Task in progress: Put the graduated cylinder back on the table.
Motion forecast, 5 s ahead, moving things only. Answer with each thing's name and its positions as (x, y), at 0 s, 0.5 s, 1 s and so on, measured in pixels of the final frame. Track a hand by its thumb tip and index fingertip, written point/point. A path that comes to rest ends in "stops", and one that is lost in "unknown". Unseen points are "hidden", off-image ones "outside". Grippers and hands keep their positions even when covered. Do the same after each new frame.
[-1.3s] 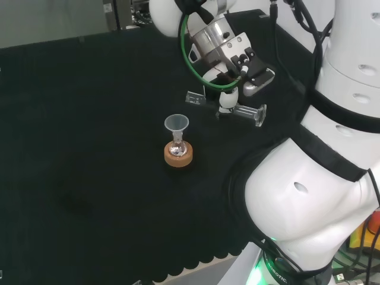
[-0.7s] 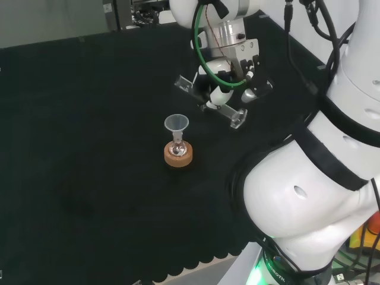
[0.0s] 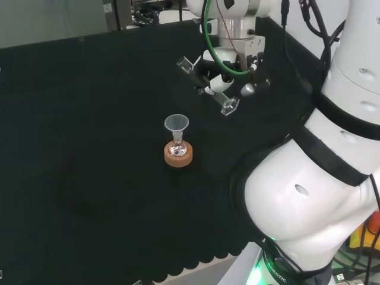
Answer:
clear glass graduated cylinder: (207, 85) (201, 78) (196, 69) (192, 71) (188, 74) (186, 76) (185, 82) (186, 82) stops
robot hand: (200, 91)/(192, 72) (194, 83)/(187, 65) (189, 73)/(186, 56) (185, 75)/(183, 61) (182, 78)/(179, 66) (180, 80)/(178, 69) (179, 86)/(176, 75) (181, 86)/(177, 74) (183, 86)/(177, 73) (184, 82)/(179, 64) (189, 71)/(184, 48)

